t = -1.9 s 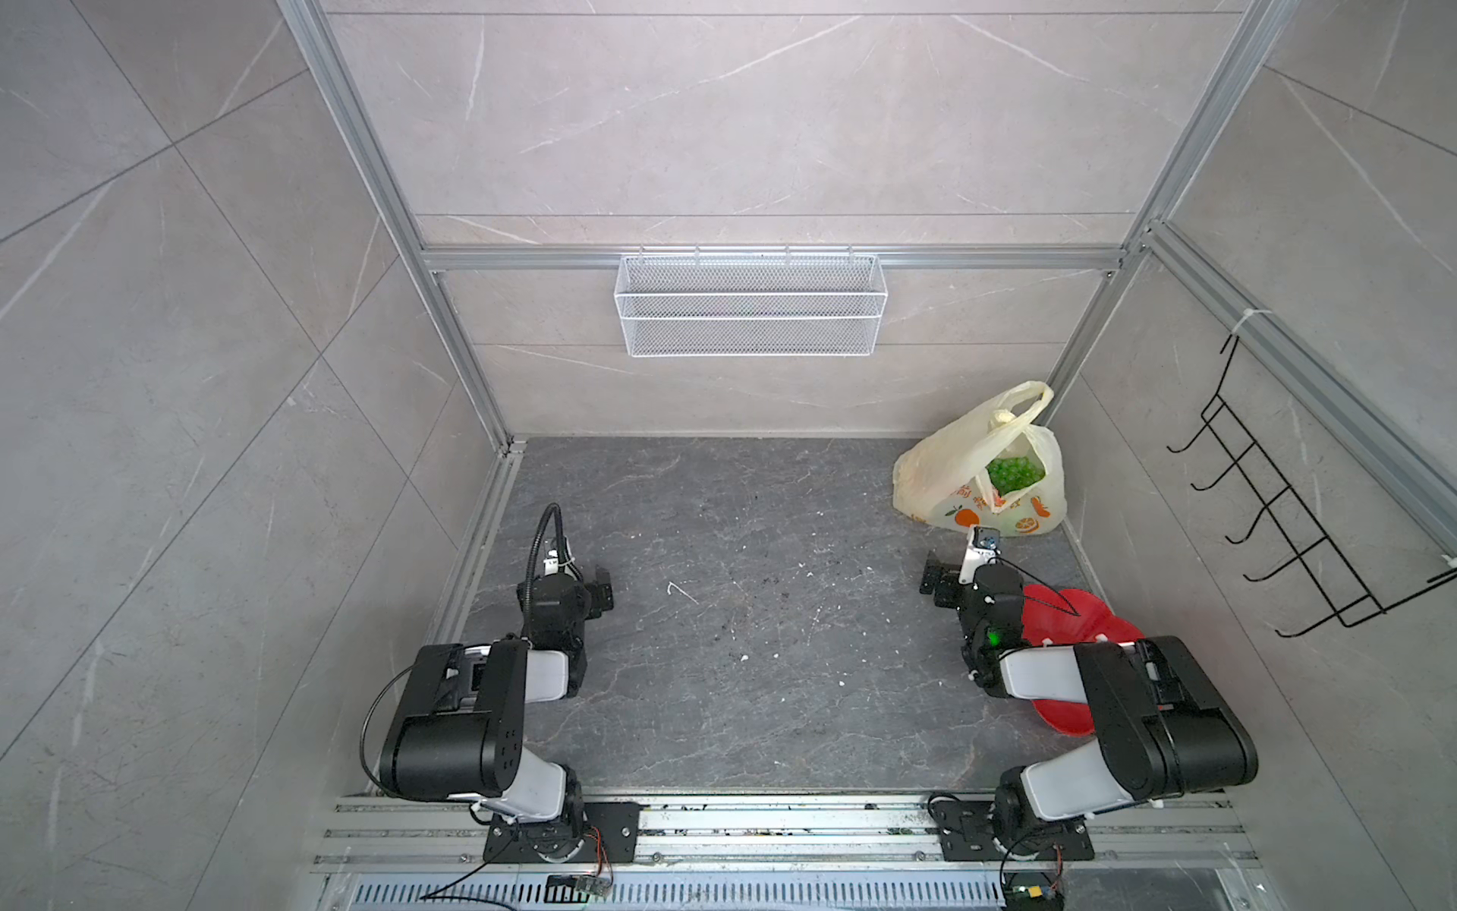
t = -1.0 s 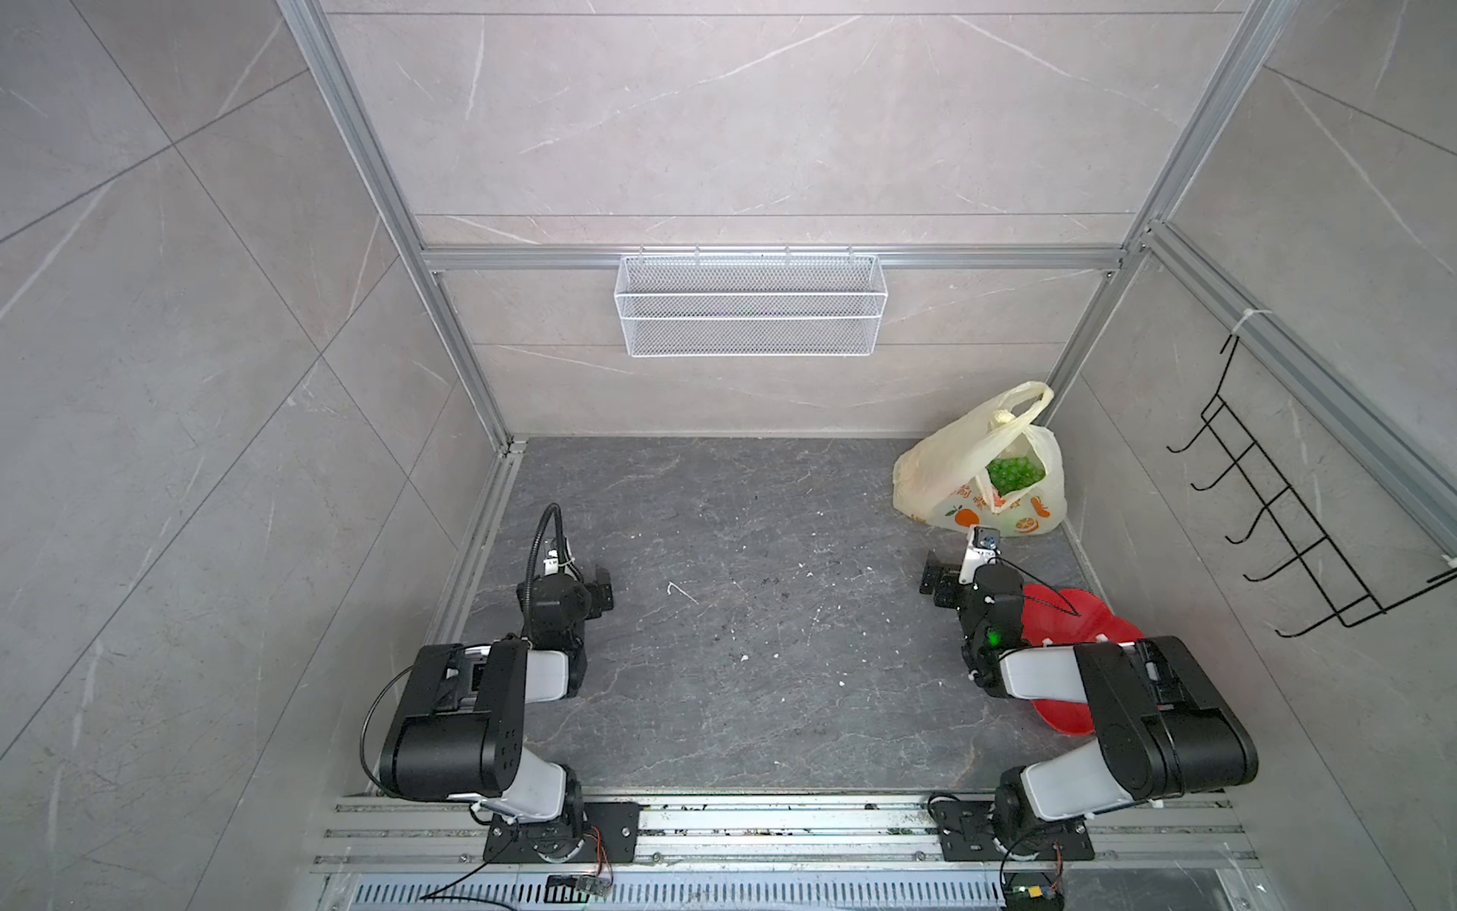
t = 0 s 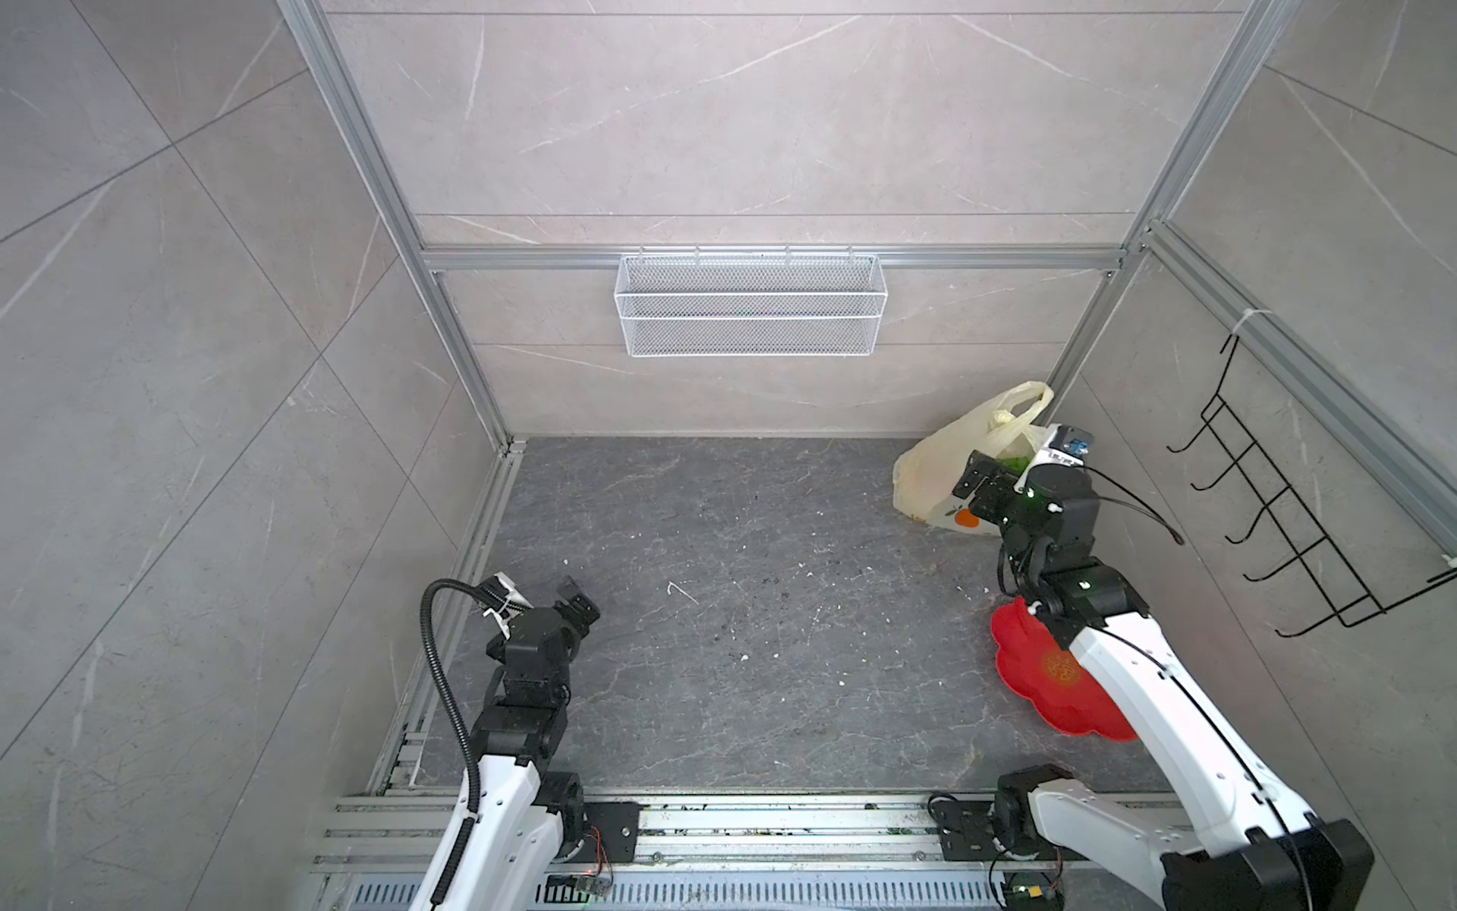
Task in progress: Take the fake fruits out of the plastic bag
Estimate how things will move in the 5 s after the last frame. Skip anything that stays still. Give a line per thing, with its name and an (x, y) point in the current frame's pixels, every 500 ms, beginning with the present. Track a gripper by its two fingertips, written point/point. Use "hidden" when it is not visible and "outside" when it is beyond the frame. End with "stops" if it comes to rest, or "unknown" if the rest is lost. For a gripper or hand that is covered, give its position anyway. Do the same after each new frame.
cream plastic bag of fake fruits: (981, 474) (981, 474) (981, 474) (974, 464) (868, 527) (824, 569) (801, 581) (808, 581) (804, 581) (799, 583) (792, 578)
left gripper: (571, 585)/(596, 615) (599, 594)/(617, 625) (609, 594)/(623, 626) (610, 594)/(624, 626) (610, 594)/(624, 626) (608, 585)/(624, 614) (660, 563)/(662, 601) (779, 610)/(767, 649) (792, 576)/(779, 594) (774, 565)/(763, 583) (724, 553)/(717, 572)
right gripper: (972, 458)/(956, 492) (960, 442)/(949, 472) (949, 438)/(940, 462) (890, 451)/(885, 471) (778, 536)/(782, 559) (715, 610)/(732, 641) (806, 631)/(824, 672) (865, 638)/(877, 679) (842, 623)/(857, 661) (817, 569)/(829, 594) (840, 547)/(847, 567)

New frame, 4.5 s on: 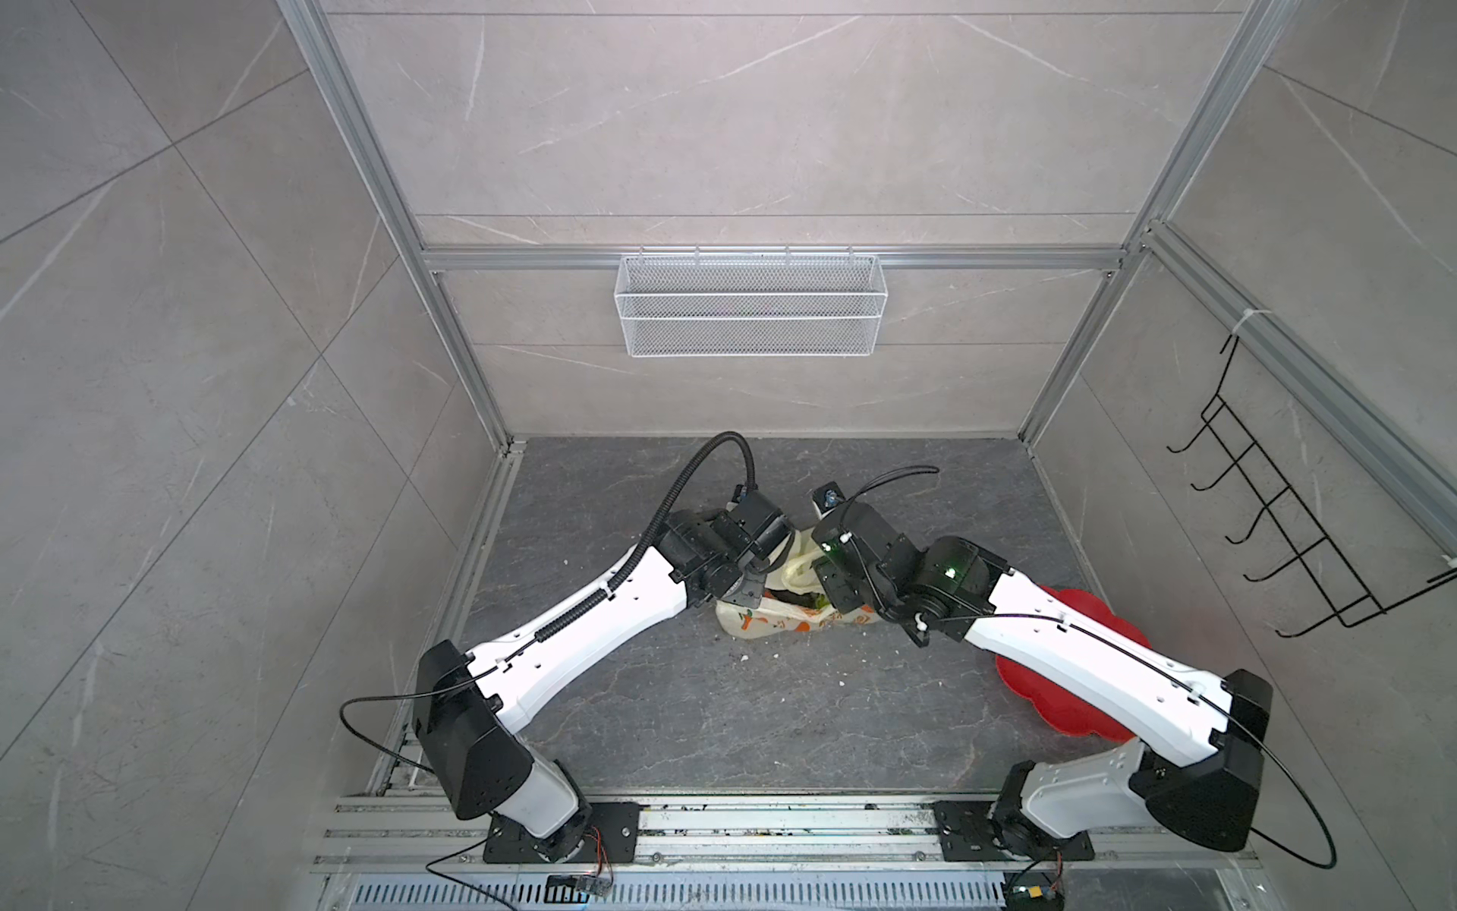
cream plastic bag of fake fruits: (799, 583) (792, 578) (772, 572) (758, 592) (751, 604) (744, 615) (740, 622) (740, 623) (744, 624) stops
left gripper: (774, 565)/(763, 583) (724, 553)/(717, 572) (681, 556)/(676, 569) (667, 617)/(667, 631) (657, 613)/(658, 634) (648, 608)/(650, 638) (665, 588)/(664, 624) (739, 590)/(725, 619) (738, 598)/(723, 619) (692, 586)/(685, 604) (678, 583)/(674, 600)
right gripper: (817, 569)/(829, 594) (840, 547)/(847, 567) (865, 572)/(863, 588) (872, 631)/(870, 649) (864, 633)/(861, 653) (856, 636)/(852, 656) (851, 637)/(846, 658) (857, 635)/(850, 658) (867, 630)/(861, 651) (878, 616)/(873, 637) (871, 609)/(871, 636)

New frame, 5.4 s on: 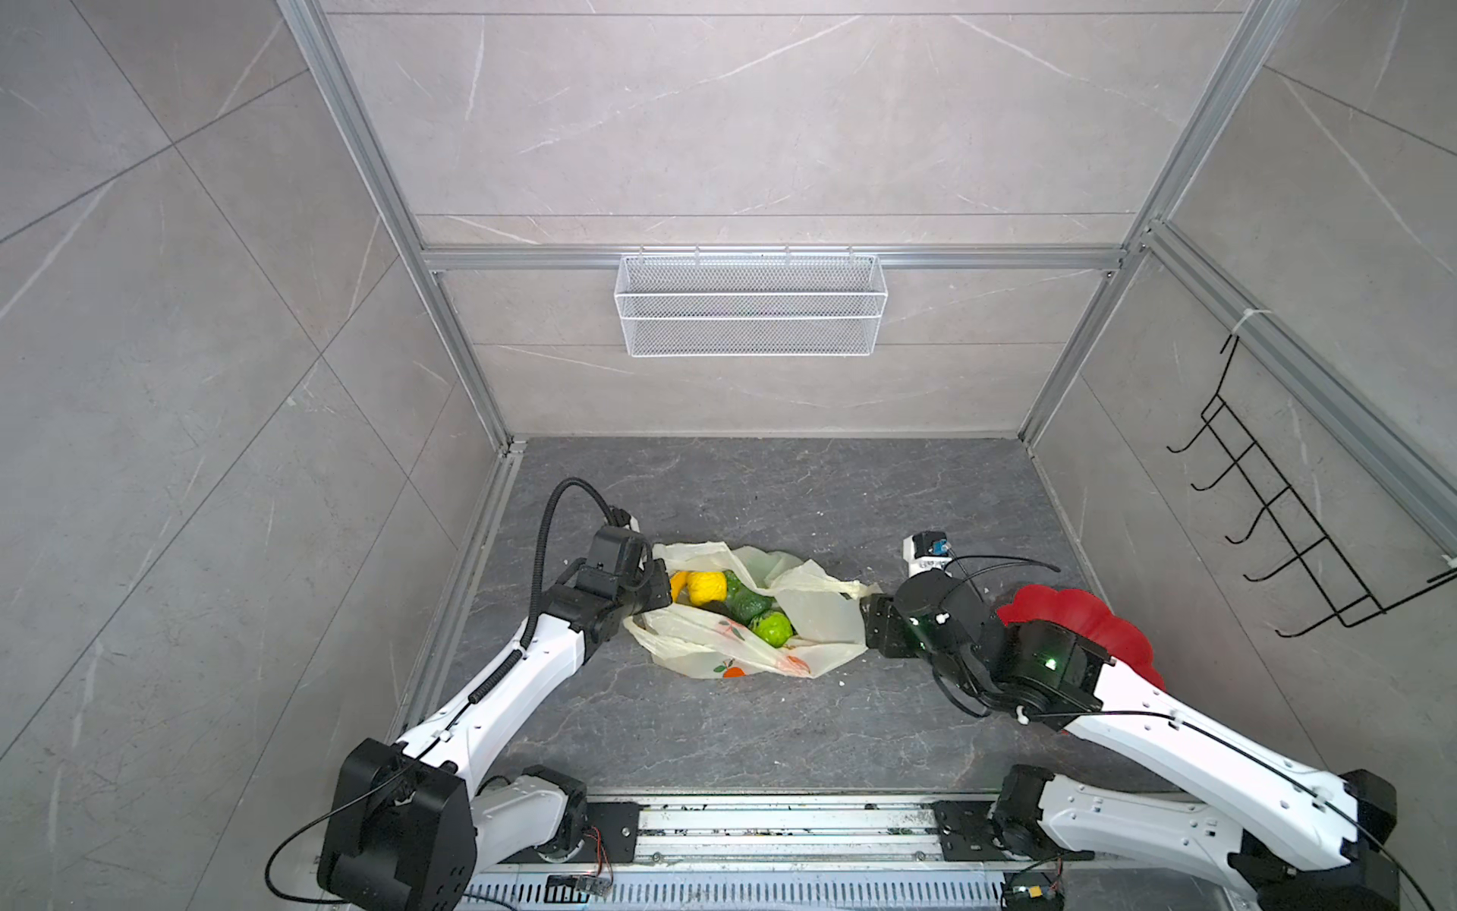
left gripper: (667, 581)/(665, 597) (665, 581)/(662, 597) (662, 585)/(662, 601) (660, 590)/(660, 606) (651, 591)/(651, 606) (642, 592)/(642, 606) (642, 581)/(642, 594) (656, 565)/(651, 578) (670, 594)/(666, 609) (656, 643)/(652, 657) (660, 652)/(656, 667)
right gripper: (865, 604)/(870, 635) (801, 699)/(801, 745) (751, 610)/(758, 633) (763, 578)/(781, 613) (790, 578)/(804, 605) (818, 578)/(826, 598) (835, 574)/(840, 588) (826, 583)/(831, 599) (828, 591)/(831, 607) (838, 585)/(843, 599) (845, 572)/(850, 585)

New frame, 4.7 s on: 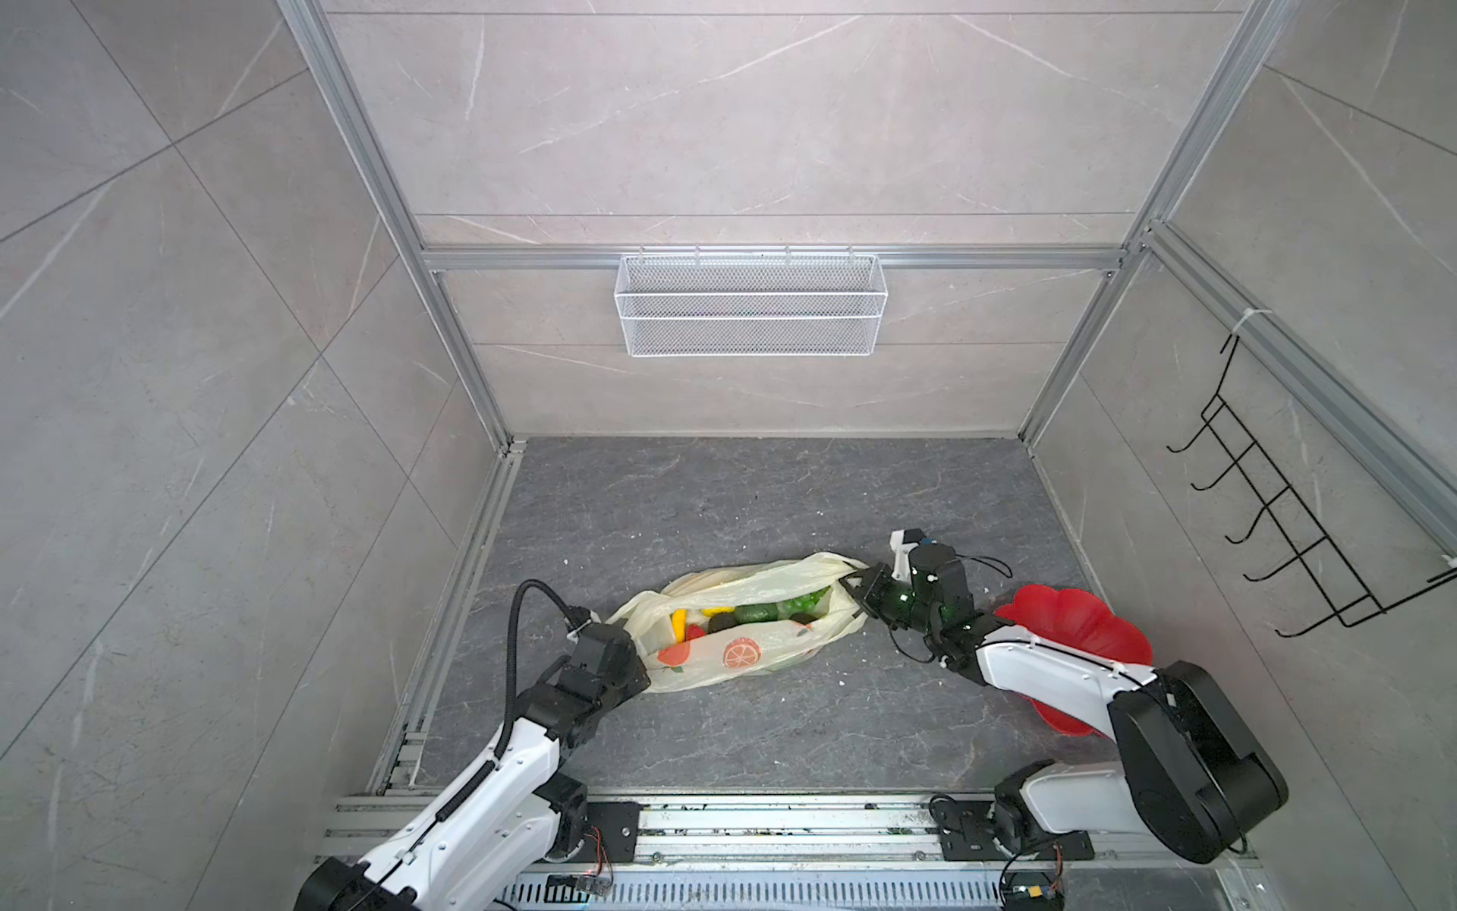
left gripper: (642, 667)/(640, 681) (672, 642)/(667, 658) (677, 595)/(667, 617) (652, 580)/(647, 596) (650, 592)/(648, 606) (653, 597)/(651, 610) (650, 579)/(646, 592) (651, 567)/(646, 581) (669, 594)/(662, 611) (668, 641)/(661, 655) (662, 659)/(658, 673)
right gripper: (845, 578)/(851, 592) (845, 567)/(849, 581) (848, 572)/(853, 586) (843, 559)/(849, 574) (837, 560)/(840, 581) (835, 590)/(838, 613) (842, 603)/(846, 621) (831, 622)/(835, 638) stops

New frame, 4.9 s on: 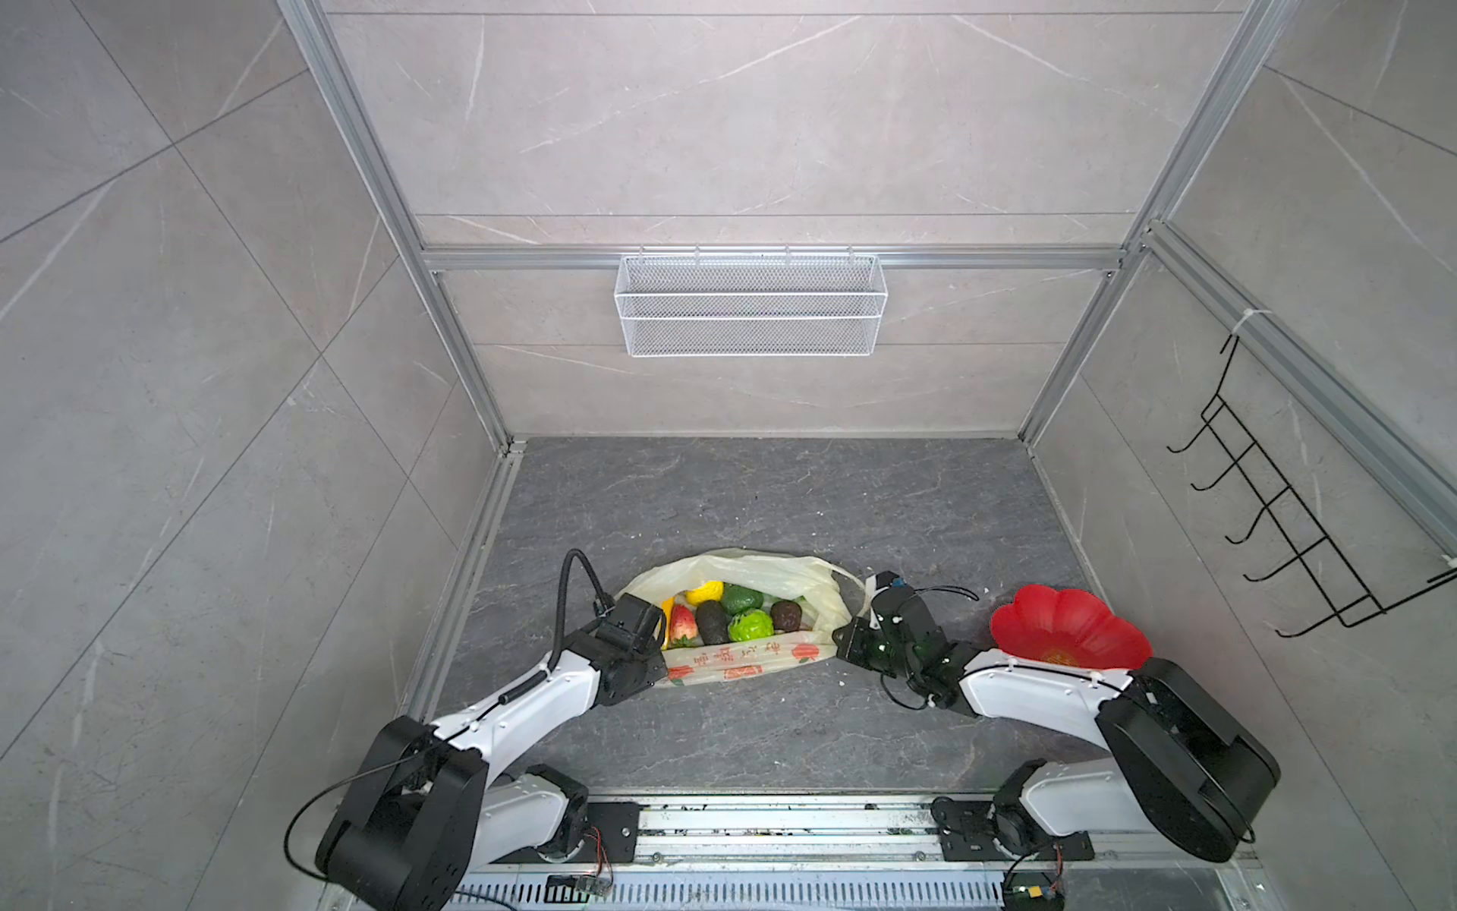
cream plastic bag of fake fruits: (735, 615) (735, 601) (734, 598) (731, 594) (736, 586) (738, 583) (729, 587) (712, 590) (661, 586) (640, 580) (649, 578)
left gripper: (660, 663)/(656, 676) (672, 645)/(667, 658) (670, 643)/(665, 657) (669, 642)/(664, 656) (664, 644)/(660, 658) (665, 628)/(659, 647) (682, 593)/(671, 611) (661, 568)/(650, 583) (604, 576)/(596, 590) (596, 583)/(587, 598) (608, 583)/(599, 599)
right gripper: (835, 635)/(838, 649) (840, 608)/(838, 626) (801, 592)/(809, 617) (772, 582)/(786, 602) (783, 529)/(792, 546) (782, 516)/(792, 540) (796, 557)/(805, 584) (793, 581)/(801, 603) (731, 558)/(740, 578) (703, 548)/(713, 569) (719, 537)/(731, 569)

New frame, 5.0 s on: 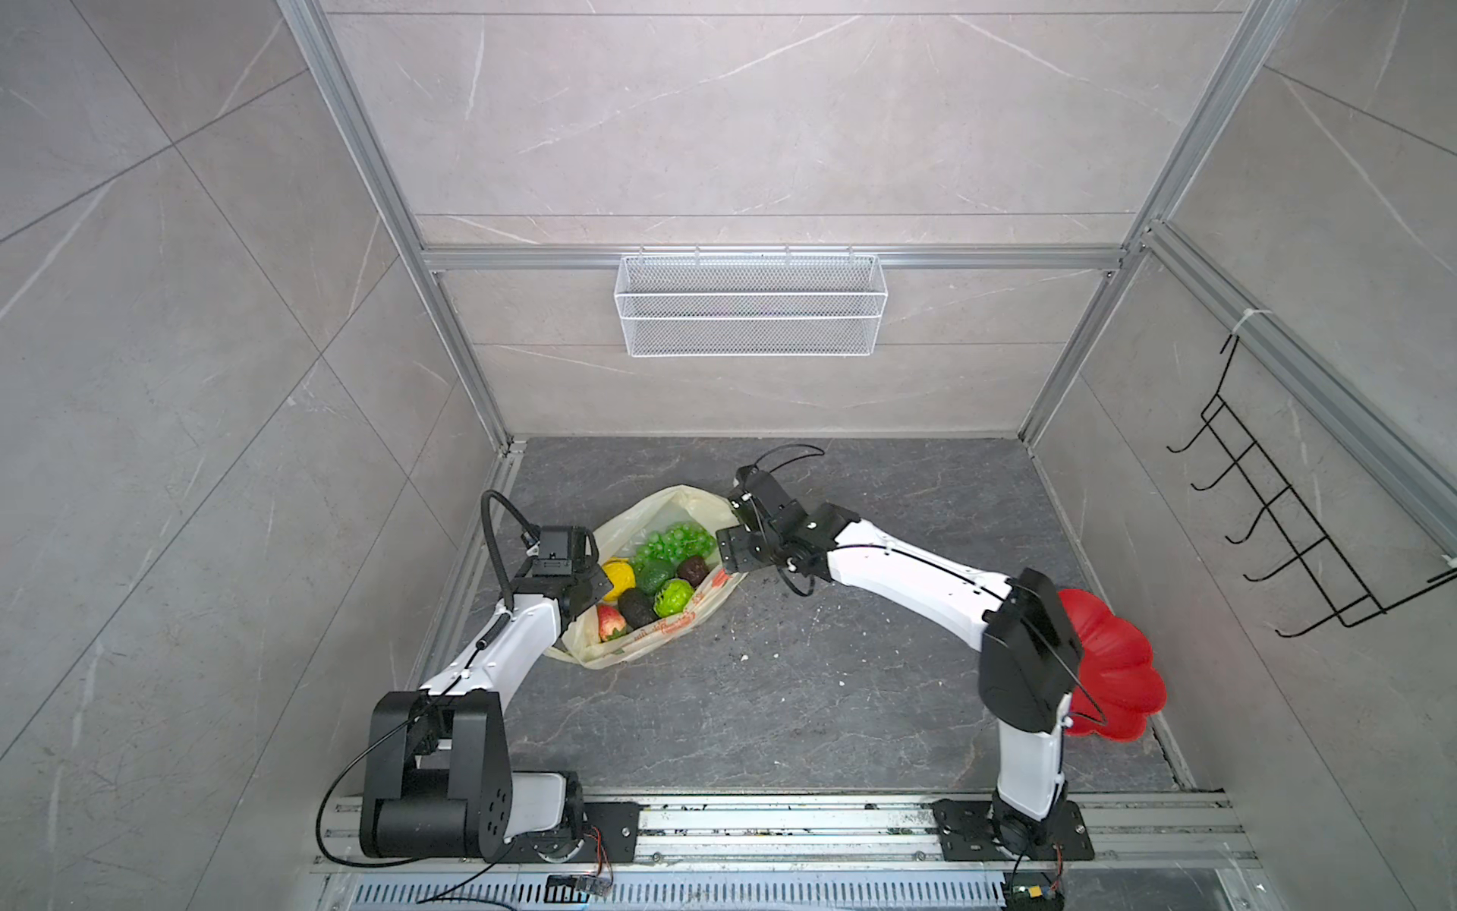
cream plastic bag of fake fruits: (649, 578) (653, 578) (653, 578) (653, 578) (653, 578) (653, 578) (653, 578) (653, 578) (666, 569) (689, 571) (691, 590)
red flower-shaped bowl: (1077, 660) (1077, 660) (1079, 660) (1063, 659) (1030, 655) (973, 651) (879, 653) (859, 654) (858, 654) (858, 654) (849, 672)
left gripper: (608, 583)/(599, 599) (606, 583)/(596, 599) (606, 583)/(596, 599) (606, 583)/(596, 599) (606, 583)/(596, 599) (606, 583)/(596, 599) (606, 583)/(596, 599) (606, 583)/(596, 599) (643, 585)/(632, 603) (675, 598)/(662, 618) (657, 632)/(647, 651)
right gripper: (719, 537)/(731, 569) (927, 553)/(920, 588) (981, 592)/(965, 624) (963, 595)/(947, 625) (930, 599)/(916, 630) (865, 606)/(857, 642) (765, 640)/(764, 680) (775, 595)/(783, 638) (843, 551)/(839, 588) (842, 548)/(835, 580) (810, 563)/(811, 597)

